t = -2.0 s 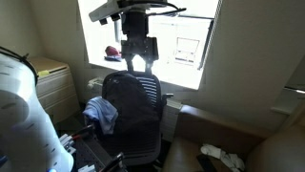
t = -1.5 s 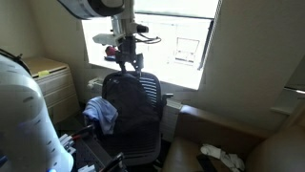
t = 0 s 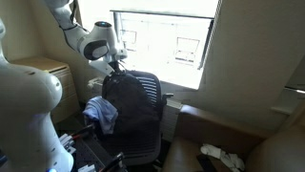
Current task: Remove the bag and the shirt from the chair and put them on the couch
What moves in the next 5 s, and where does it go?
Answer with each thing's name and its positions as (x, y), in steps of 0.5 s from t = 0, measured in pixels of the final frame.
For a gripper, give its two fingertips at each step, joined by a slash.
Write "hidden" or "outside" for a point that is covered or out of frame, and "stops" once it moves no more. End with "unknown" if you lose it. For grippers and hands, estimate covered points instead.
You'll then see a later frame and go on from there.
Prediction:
gripper: (122, 81)/(112, 76) (107, 73)/(97, 67) (114, 83)/(104, 79) (115, 83)/(105, 79) (117, 85)/(108, 81) (117, 83)/(107, 79) (115, 84)/(106, 79) (116, 88)/(107, 83) (114, 86)/(107, 83) (114, 85)/(112, 84) (112, 84)/(112, 83)

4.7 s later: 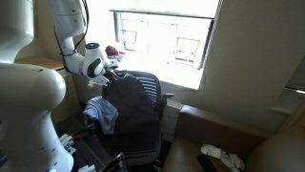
black backpack: (129, 105) (130, 101) (133, 85) (156, 69) (177, 54) (188, 44) (163, 85) (171, 108) (188, 135) (197, 153) (211, 163)
gripper: (114, 84)/(114, 84) (114, 77)/(114, 77) (136, 52)/(135, 52) (167, 33)/(167, 33) outside outside (180, 24)/(180, 25) (180, 66)/(179, 66) (195, 95)/(194, 94) (200, 114)/(201, 113) (260, 114)/(258, 112)

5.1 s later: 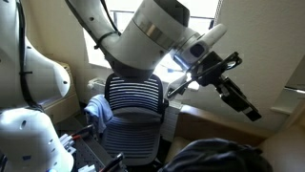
gripper: (257, 115)/(253, 111) (255, 115)/(252, 110) (241, 115)/(237, 107) (178, 95)/(176, 84) (172, 93)/(170, 83) (146, 90)/(142, 81) (143, 90)/(139, 81) (120, 87)/(116, 78) (96, 82)/(89, 74) (98, 83)/(92, 76) (105, 82)/(98, 76)

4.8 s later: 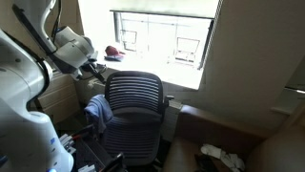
gripper: (104, 82)/(97, 77) (104, 82)/(97, 76) (87, 81)/(79, 74) (88, 85)/(80, 79) (86, 89)/(79, 83) (84, 98)/(78, 92) (86, 95)/(78, 89) (87, 93)/(79, 87) (94, 91)/(84, 86) (101, 99)/(92, 96) (102, 105)/(93, 102)

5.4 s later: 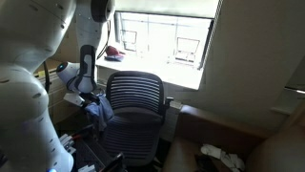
light blue shirt: (100, 111) (104, 108) (108, 104) (128, 98) (145, 92) (159, 87) (207, 96) (199, 106) (208, 135) (215, 151) (201, 161)
gripper: (98, 104)/(93, 102) (99, 103)/(98, 103) (116, 94)/(115, 94) (133, 78)/(132, 78) (137, 76)/(136, 75) (163, 69)/(162, 69) (202, 70)/(201, 70) (205, 79)/(204, 79) (205, 107)/(203, 107) (220, 122)/(219, 121) (214, 126)/(210, 125)

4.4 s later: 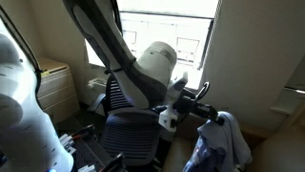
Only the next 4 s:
light blue shirt: (218, 149) (204, 159) (189, 169) stops
gripper: (220, 122)/(218, 121) (219, 123)/(216, 122) (196, 141)/(196, 141) stops

